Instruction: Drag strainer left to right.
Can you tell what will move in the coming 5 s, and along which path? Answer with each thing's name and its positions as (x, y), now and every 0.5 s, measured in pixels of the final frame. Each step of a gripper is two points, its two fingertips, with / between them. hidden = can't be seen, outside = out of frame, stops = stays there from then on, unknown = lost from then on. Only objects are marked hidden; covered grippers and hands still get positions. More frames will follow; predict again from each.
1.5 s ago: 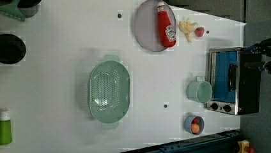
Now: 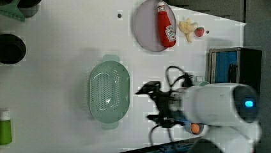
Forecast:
green oval strainer: (109, 92) (109, 92) (110, 92) (114, 88) (114, 87) (120, 90) (135, 88) (149, 86) (159, 85) (171, 81) (180, 83)
black robot gripper: (135, 93)/(147, 117) (115, 90)/(122, 114) (108, 82)/(112, 103) (119, 72)/(121, 93) (119, 74)/(122, 94) (125, 79)/(128, 98) (138, 77)/(141, 95) (151, 75)/(153, 92) (160, 73)/(163, 90) (172, 71)/(174, 88) (179, 73)/(182, 89)

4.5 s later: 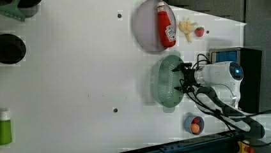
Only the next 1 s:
green oval strainer: (171, 81) (180, 83) (183, 84)
black robot gripper: (171, 71)/(174, 88) (179, 72)/(182, 89) (183, 75)/(186, 92)

